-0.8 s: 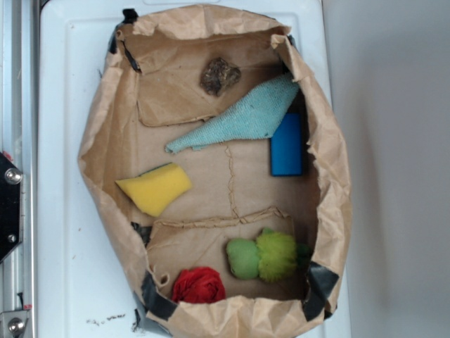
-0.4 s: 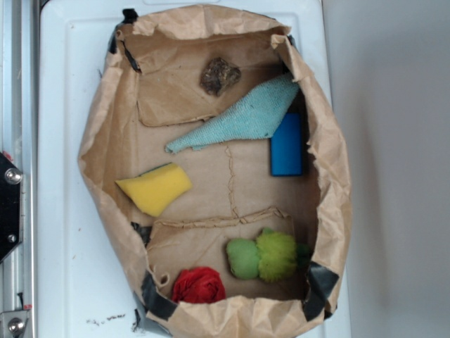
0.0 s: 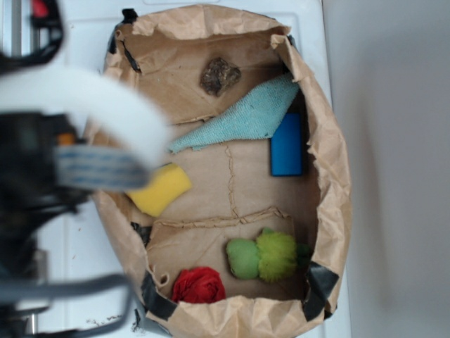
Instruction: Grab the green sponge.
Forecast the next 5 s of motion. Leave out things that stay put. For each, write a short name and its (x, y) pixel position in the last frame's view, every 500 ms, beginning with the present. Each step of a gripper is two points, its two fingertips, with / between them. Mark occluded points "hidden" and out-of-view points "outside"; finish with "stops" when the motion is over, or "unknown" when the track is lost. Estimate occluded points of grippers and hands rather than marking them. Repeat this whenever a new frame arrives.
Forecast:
robot's right gripper: (78, 132)/(86, 243) (201, 93)/(206, 180) (209, 114)/(216, 190) (209, 114)/(217, 190) (195, 120)/(218, 186) (188, 130)/(216, 190) (182, 139)/(209, 198) (169, 151)/(194, 212) (178, 162)/(203, 224) (192, 172)/(215, 232) (200, 183)/(214, 220)

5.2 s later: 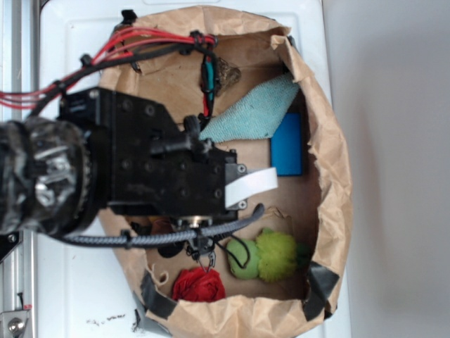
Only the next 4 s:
yellow and green sponge: hidden hidden hidden hidden hidden hidden (168, 201) (177, 186) (193, 161)
robot's right gripper: (205, 189)/(215, 213) (210, 190)/(217, 208) (212, 171)/(230, 217) (202, 158)/(222, 214) (212, 158)/(226, 206) (216, 171)/(225, 199) (215, 172)/(222, 194) (239, 141)/(248, 164) (261, 121)/(271, 147)

